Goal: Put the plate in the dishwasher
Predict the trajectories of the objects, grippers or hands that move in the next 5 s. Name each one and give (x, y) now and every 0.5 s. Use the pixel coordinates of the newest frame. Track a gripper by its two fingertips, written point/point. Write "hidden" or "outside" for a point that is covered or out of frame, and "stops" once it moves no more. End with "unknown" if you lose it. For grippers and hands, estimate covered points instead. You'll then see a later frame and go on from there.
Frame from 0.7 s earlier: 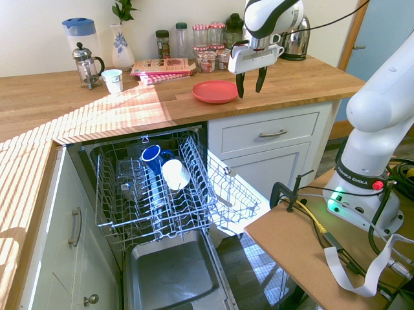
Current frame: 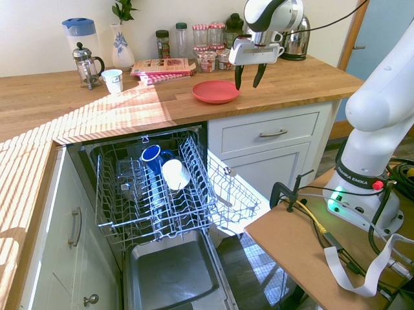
red plate: (216, 92) (216, 92) (216, 92) (212, 92) (211, 94) (200, 66) (181, 72) (164, 122) (149, 169) (146, 191) (150, 191)
robot gripper: (237, 90)/(254, 88) (232, 91)/(247, 91) (226, 92)/(240, 95) (228, 94)/(235, 95) (229, 91)/(233, 91) (217, 54)/(218, 53) (190, 55)/(191, 53) (159, 108)/(161, 105) (132, 156)/(134, 154) (132, 179)/(133, 176) (138, 177)/(138, 172)

